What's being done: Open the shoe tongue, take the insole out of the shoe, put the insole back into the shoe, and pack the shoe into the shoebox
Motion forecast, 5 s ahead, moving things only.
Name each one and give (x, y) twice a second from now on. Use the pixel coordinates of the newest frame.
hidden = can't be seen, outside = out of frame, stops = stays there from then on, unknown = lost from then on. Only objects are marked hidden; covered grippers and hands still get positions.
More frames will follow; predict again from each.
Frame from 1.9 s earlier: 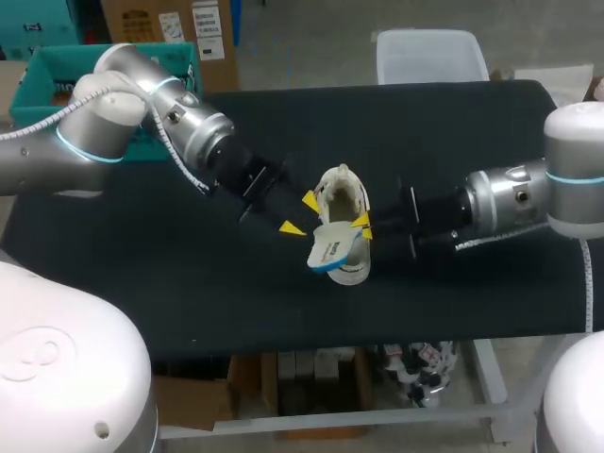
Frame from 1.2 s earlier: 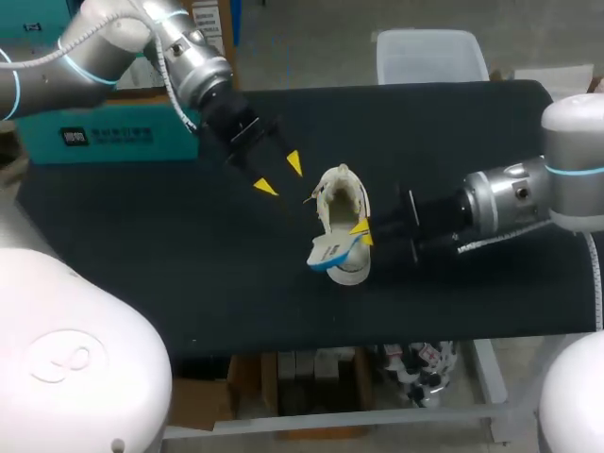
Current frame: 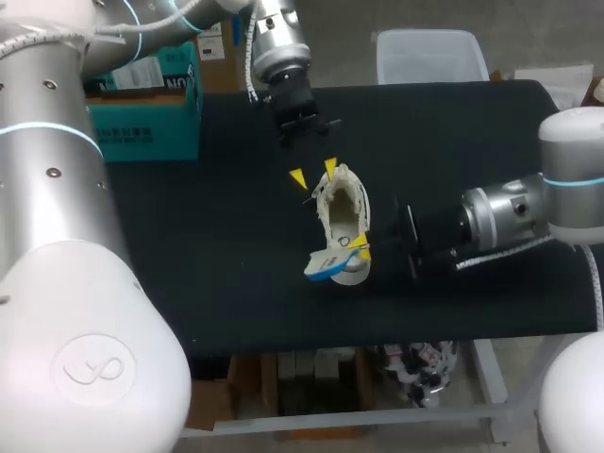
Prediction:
white and blue insole: (335, 258) (337, 256) (340, 251) (340, 244) (341, 244) (342, 242) (342, 238) (343, 237) stops
robot's left gripper: (319, 175) (321, 163) (306, 171) (305, 188) (296, 197) (293, 199) (298, 221) (312, 227) (319, 225) (325, 227) (324, 219)
robot's right gripper: (355, 253) (357, 251) (358, 244) (358, 237) (362, 236) (360, 233) stops

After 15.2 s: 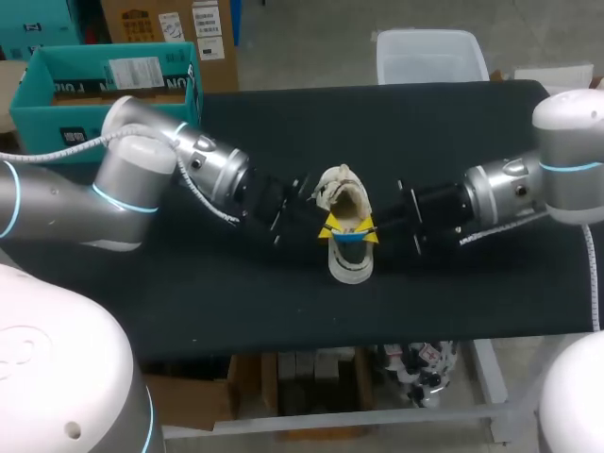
robot's left gripper: (336, 228) (337, 222) (338, 223) (337, 224) (339, 227) (339, 224) (340, 225) (339, 227) (321, 212) (280, 175) (259, 173)
robot's right gripper: (362, 235) (361, 232) (362, 229) (361, 233) (362, 234) (361, 233) (363, 232) (363, 239) (361, 244) (358, 252) (358, 257)

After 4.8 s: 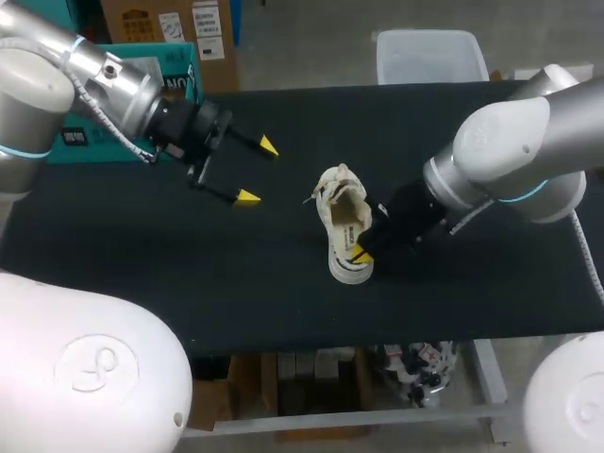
robot's left gripper: (261, 172) (254, 170) (254, 171) (255, 171) (255, 169) (255, 178) (247, 179) (259, 188) (269, 200) (285, 222) (300, 226)
robot's right gripper: (360, 257) (358, 260) (358, 257) (356, 249) (348, 245) (348, 248) (349, 249) (351, 232) (377, 211) (411, 215) (410, 207)

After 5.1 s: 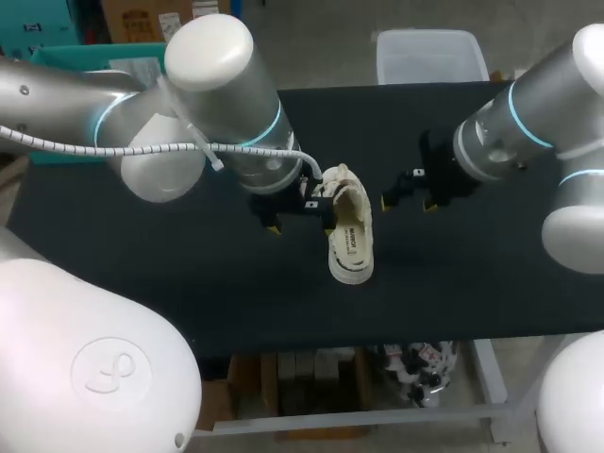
white and black sneaker: (346, 224) (346, 224) (346, 224) (345, 224) (340, 224) (319, 214) (301, 189) (264, 151) (213, 106) (154, 70) (105, 61)
white and blue insole: (348, 227) (348, 227) (348, 227) (346, 227) (342, 227) (318, 218) (299, 194) (262, 157) (210, 113) (151, 78) (103, 70)
robot's left gripper: (302, 225) (310, 222) (322, 218) (325, 212) (325, 209) (304, 193) (292, 170) (251, 126) (202, 74) (140, 38) (91, 31)
robot's right gripper: (410, 204) (422, 191) (431, 180) (434, 178) (436, 184) (433, 189) (421, 195) stops

